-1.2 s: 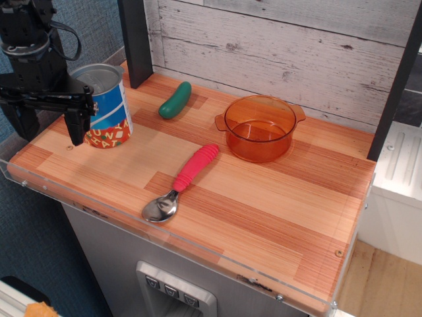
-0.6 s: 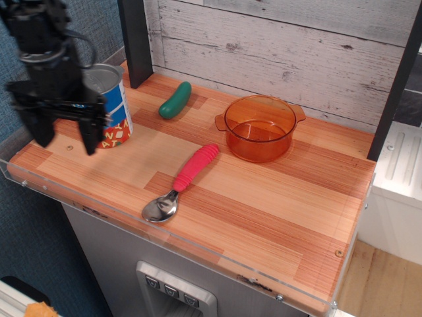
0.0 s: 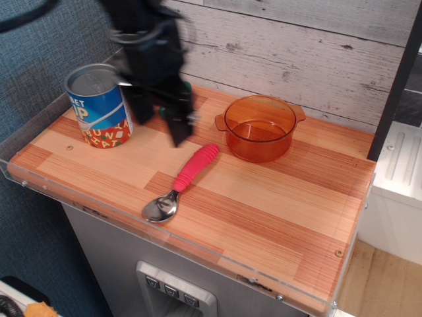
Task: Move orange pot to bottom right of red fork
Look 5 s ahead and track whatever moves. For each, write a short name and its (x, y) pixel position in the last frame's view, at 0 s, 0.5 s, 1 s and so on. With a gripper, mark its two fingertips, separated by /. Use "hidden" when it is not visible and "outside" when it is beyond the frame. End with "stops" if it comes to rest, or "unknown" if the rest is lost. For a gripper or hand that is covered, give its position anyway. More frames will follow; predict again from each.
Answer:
orange transparent pot: (260, 128) (260, 128) (260, 128) (263, 128) (267, 128) (262, 131) (240, 147) (233, 173) (237, 201) (247, 223) (250, 223)
black robot gripper: (143, 123)/(179, 145) (221, 123)/(250, 152) (254, 129)/(279, 157) (275, 140)/(290, 156) (282, 149)/(288, 152) (275, 151)/(280, 154) (255, 166)/(260, 170) (247, 198)/(252, 202) (248, 233)/(253, 238) (251, 258)/(257, 268) (245, 251)/(255, 284)

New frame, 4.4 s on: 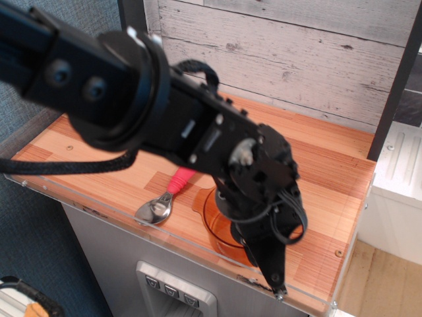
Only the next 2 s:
black robot gripper: (253, 260)/(257, 265) (246, 252)/(255, 281) (236, 233)/(253, 279) (227, 191)/(257, 242) (250, 136)/(291, 174)

